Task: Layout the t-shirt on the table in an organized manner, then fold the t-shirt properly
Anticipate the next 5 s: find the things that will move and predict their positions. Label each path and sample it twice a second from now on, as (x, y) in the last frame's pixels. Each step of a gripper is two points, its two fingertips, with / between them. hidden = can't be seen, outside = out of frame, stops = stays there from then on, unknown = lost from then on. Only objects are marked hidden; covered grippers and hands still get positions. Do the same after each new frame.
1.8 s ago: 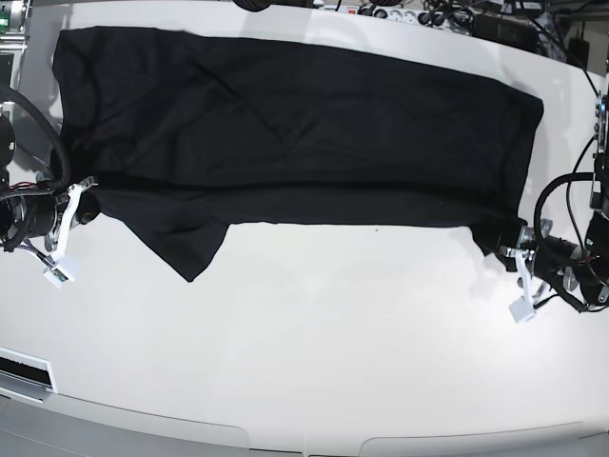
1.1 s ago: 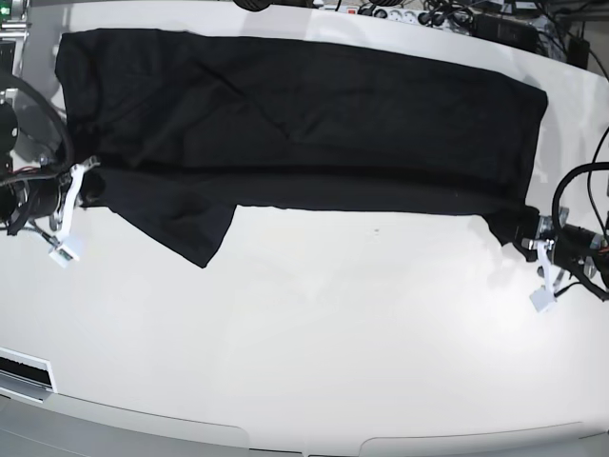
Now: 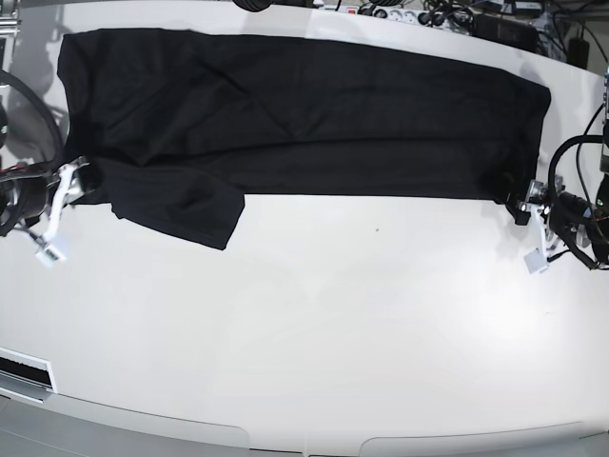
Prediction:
robot's left gripper: (515, 194)/(497, 191) (509, 190)/(492, 188) (509, 190)/(491, 189) (508, 191)/(491, 190) (506, 192)/(489, 191) (505, 193)/(488, 192) (505, 193)/(488, 192) (516, 235)/(501, 238) outside/(603, 292) (590, 190)/(579, 200) (542, 166)/(528, 177)
robot's right gripper: (97, 187)/(72, 201) (142, 245)/(113, 254) (174, 242)/(148, 243) (187, 225)/(163, 229) (182, 223)/(180, 224) (197, 196)/(195, 198) (199, 101)/(196, 104) (176, 103)/(146, 125) (159, 151)/(157, 153) (162, 119)/(161, 119) (162, 124)/(160, 124)

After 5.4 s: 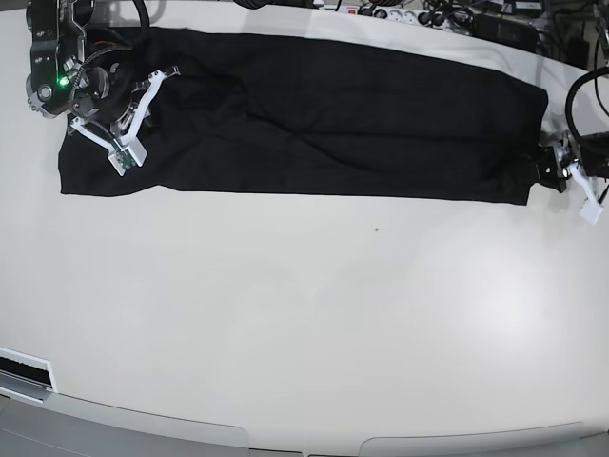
black t-shirt: (289, 118) (297, 117) (318, 129) (343, 148) (334, 145) (314, 140) (297, 136) stops
robot's left gripper: (530, 158)/(516, 168) (500, 135)/(494, 137) (537, 167)/(536, 168) (554, 203)/(553, 204) (539, 215)/(538, 216) (474, 176)/(473, 175) (424, 172)/(423, 171) (424, 181)/(410, 167) (488, 243)/(487, 243) (482, 178)/(482, 178) (468, 165)/(450, 153)
robot's right gripper: (161, 126)/(159, 127) (160, 132)/(159, 132) (160, 155)/(159, 155) (160, 171)/(159, 172) stops

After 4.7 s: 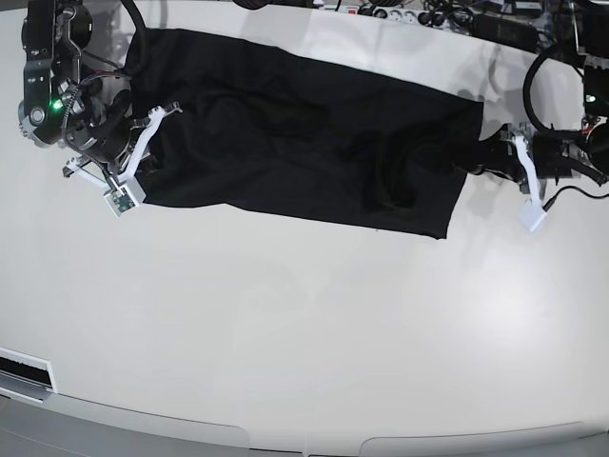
black t-shirt: (293, 134) (293, 134) (293, 134) (293, 134) (293, 134) (293, 134) (293, 134) (286, 135) (278, 135) stops
robot's left gripper: (467, 165)/(464, 163) (464, 167)/(448, 156) (451, 162)/(451, 162) (423, 141)/(423, 141) (392, 123)/(391, 122) (392, 167)/(381, 146) (434, 177)/(434, 177) (441, 165)/(441, 165) (426, 165)/(426, 165) (440, 162)/(440, 162) (439, 162)/(439, 162)
robot's right gripper: (162, 173)/(160, 174) (162, 173)/(160, 173) (162, 173)/(160, 173) (162, 173)/(160, 173) (162, 173)/(160, 173) (162, 173)/(160, 173) (145, 228)/(144, 229) (112, 152)/(81, 156) (136, 114)/(111, 111) (156, 125)/(138, 120) (171, 130)/(155, 125)

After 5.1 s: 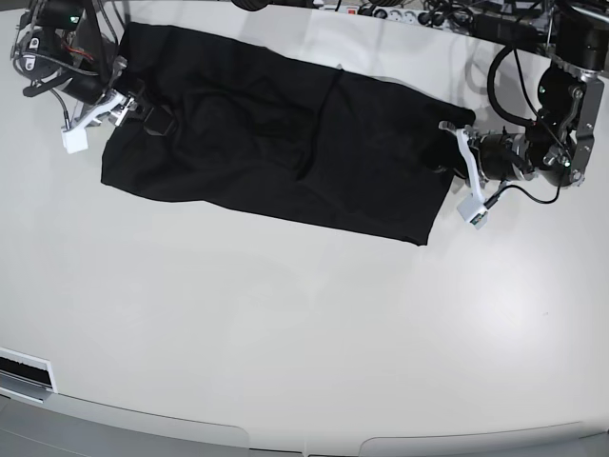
black t-shirt: (276, 135) (277, 135) (280, 137) (244, 141) (234, 150) (239, 161) (264, 160) (305, 139) stops
robot's left gripper: (439, 162)/(439, 162) (439, 162)/(439, 162) (439, 162)/(439, 162) (450, 199)/(448, 199) (507, 223)/(502, 222) (497, 210)/(492, 208) (497, 209)/(492, 208) (497, 210)/(493, 209) (454, 208)/(453, 208) (342, 96)/(342, 96) (335, 50)/(334, 50)
robot's right gripper: (172, 130)/(157, 125) (178, 129)/(166, 124) (199, 122)/(186, 121) (164, 142)/(160, 143) (82, 183)/(78, 185) (196, 192)/(191, 194) (291, 166)/(284, 172) (395, 126)/(362, 181) (274, 248)/(273, 249) (265, 268)/(264, 269) (259, 238)/(258, 239)

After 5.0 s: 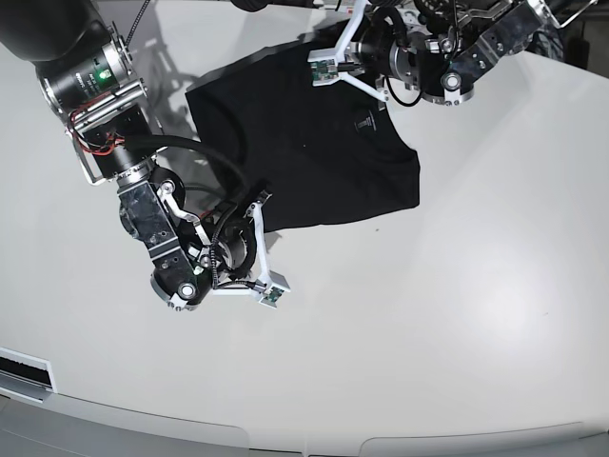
black t-shirt: (305, 139) (284, 182) (290, 195) (300, 189) (298, 179) (297, 175) stops
robot's left gripper: (335, 50)/(334, 50) (370, 164)/(370, 163) (397, 275)/(396, 274) (431, 236)/(431, 235) (427, 214)/(426, 214) (362, 202)/(362, 201) (343, 130)/(343, 129) (347, 159)/(347, 158) (385, 132)/(385, 131) (426, 69)/(426, 68) outside
robot's right gripper: (259, 238)/(258, 239) (204, 186)/(203, 187) (179, 204)/(178, 205) (226, 153)/(225, 154) (230, 120)/(228, 121) (280, 138)/(279, 139) (256, 109)/(255, 110) (225, 149)/(224, 150) (269, 133)/(268, 134) (145, 70)/(144, 71) outside

